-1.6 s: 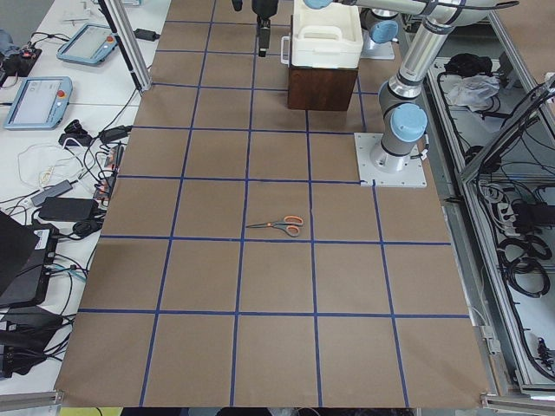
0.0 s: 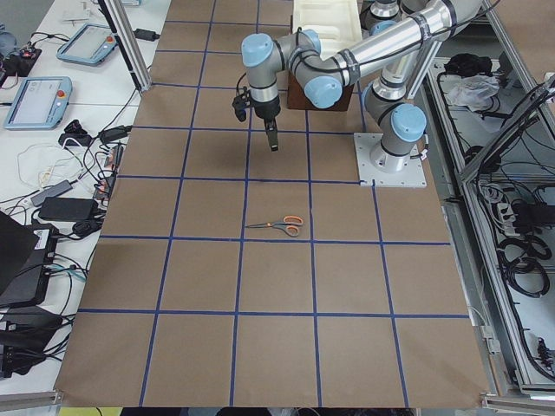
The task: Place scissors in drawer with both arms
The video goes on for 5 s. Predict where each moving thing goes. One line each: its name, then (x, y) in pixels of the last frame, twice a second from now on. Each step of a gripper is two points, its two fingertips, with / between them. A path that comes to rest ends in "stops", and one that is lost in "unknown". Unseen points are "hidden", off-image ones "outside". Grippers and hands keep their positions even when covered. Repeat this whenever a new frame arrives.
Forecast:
orange-handled scissors: (279, 225) (279, 225) (279, 225) (279, 225) (279, 225) (279, 225) (279, 225) (279, 225) (279, 225) (278, 223) (272, 212)
robot's left gripper: (275, 150)/(272, 132) (277, 194)/(274, 174) (277, 224)/(274, 202) (272, 230)/(270, 208) (273, 231)/(271, 209) (276, 233)/(275, 213) (277, 233)/(275, 215) (277, 231)/(276, 219) (276, 229)/(276, 220) (275, 228)/(275, 221) (270, 223)/(270, 216)
robot's right gripper: (249, 0)/outside (249, 25)/(267, 18) (253, 46)/(273, 39) (259, 54)/(278, 47) (264, 55)/(283, 47) (266, 57)/(284, 49) (266, 58)/(284, 50) (266, 60)/(284, 51) (267, 61)/(285, 52) stops

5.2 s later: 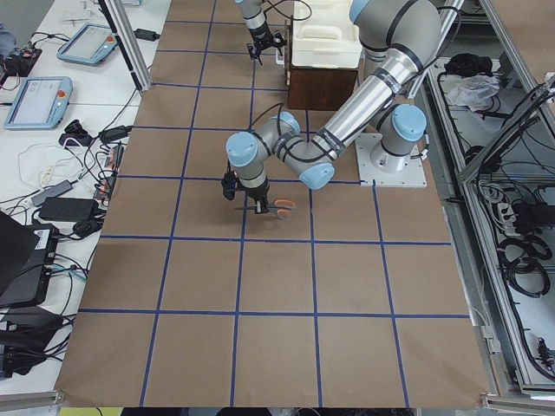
orange-handled scissors: (270, 208) (267, 160) (264, 112) (262, 72) (264, 66) (267, 60) stops
wooden drawer with white handle: (304, 54) (297, 54) (291, 54) (285, 55) (281, 55) (277, 55) (272, 55) stops
robot's left gripper: (266, 212)/(266, 205) (255, 167)/(255, 160) (249, 109)/(249, 103) (254, 71)/(255, 65) (258, 62)/(259, 57) stops
robot's right gripper: (263, 64)/(281, 56) (254, 61)/(273, 54) (247, 61)/(265, 53) (243, 61)/(261, 54) (238, 61)/(257, 54) (235, 59)/(254, 52) (231, 59)/(250, 52) stops

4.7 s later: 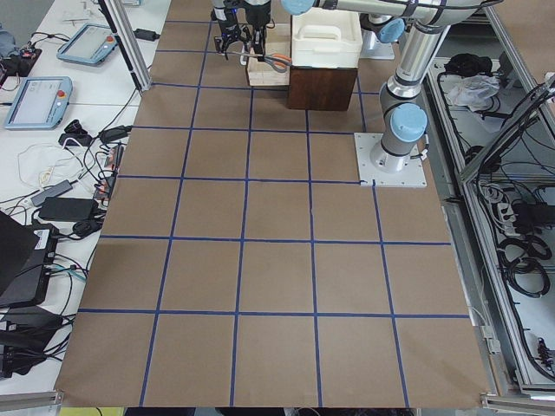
orange-handled scissors: (267, 60) (267, 60) (267, 60) (269, 62) (270, 63) (267, 59) (264, 55) (265, 53) (267, 50) (268, 48) (271, 47)
robot's left gripper: (261, 62)/(262, 57) (261, 62)/(262, 57) (262, 62)/(263, 57) (262, 64)/(264, 59) (262, 64)/(267, 60) (257, 59)/(265, 57) (259, 52)/(267, 51) (262, 41)/(269, 41) (265, 36)/(271, 36) (267, 39)/(274, 39) (270, 41)/(277, 41)
robot's right gripper: (228, 60)/(246, 52) (228, 60)/(245, 52) (228, 55)/(246, 48) (227, 28)/(243, 19) (224, 3)/outside outside outside outside outside stops

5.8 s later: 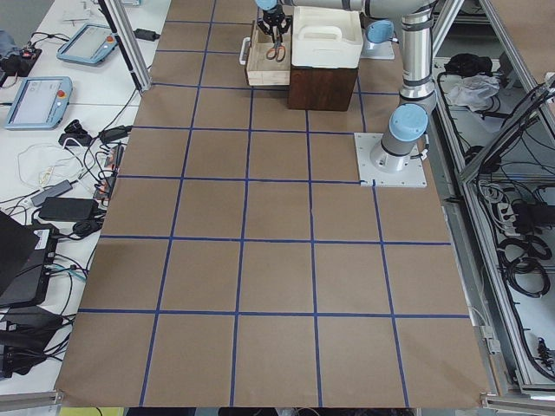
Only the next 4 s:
robot's left gripper: (275, 43)/(281, 42) (271, 41)/(287, 39) (265, 37)/(285, 34) (255, 31)/(274, 22) (252, 27)/(263, 16) (255, 40)/(259, 25) (265, 52)/(264, 36) stops

